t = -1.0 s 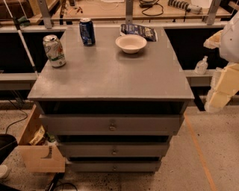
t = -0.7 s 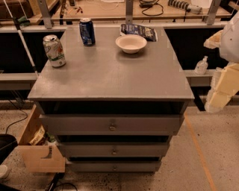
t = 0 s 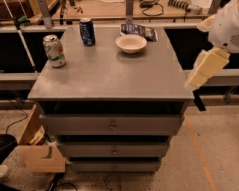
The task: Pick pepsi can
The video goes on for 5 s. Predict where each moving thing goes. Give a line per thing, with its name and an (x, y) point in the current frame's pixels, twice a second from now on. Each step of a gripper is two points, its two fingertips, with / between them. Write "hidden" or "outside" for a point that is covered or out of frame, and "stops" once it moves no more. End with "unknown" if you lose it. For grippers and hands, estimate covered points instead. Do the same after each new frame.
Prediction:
robot gripper with yellow fingers: (189, 87)/(198, 27) (161, 57)/(182, 10) (133, 27)/(157, 1) (132, 22)/(156, 0) (127, 25)/(151, 5) (118, 27)/(142, 9) (106, 22)/(131, 7) (98, 19)/(122, 6) (89, 20)/(113, 9) (80, 25)/(100, 16) (75, 29)/(95, 19)

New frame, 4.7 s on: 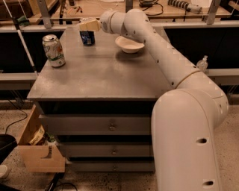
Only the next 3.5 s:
blue pepsi can: (87, 32) (87, 32) (87, 32) (87, 32) (85, 32) (84, 33) (85, 25) (86, 16)
robot gripper with yellow fingers: (78, 27)/(96, 18) (74, 29)/(94, 20) (71, 32)/(92, 22) (73, 30)/(87, 23) (74, 29)/(84, 24) (74, 28)/(83, 25) (75, 19)/(84, 16) (75, 10)/(85, 7)

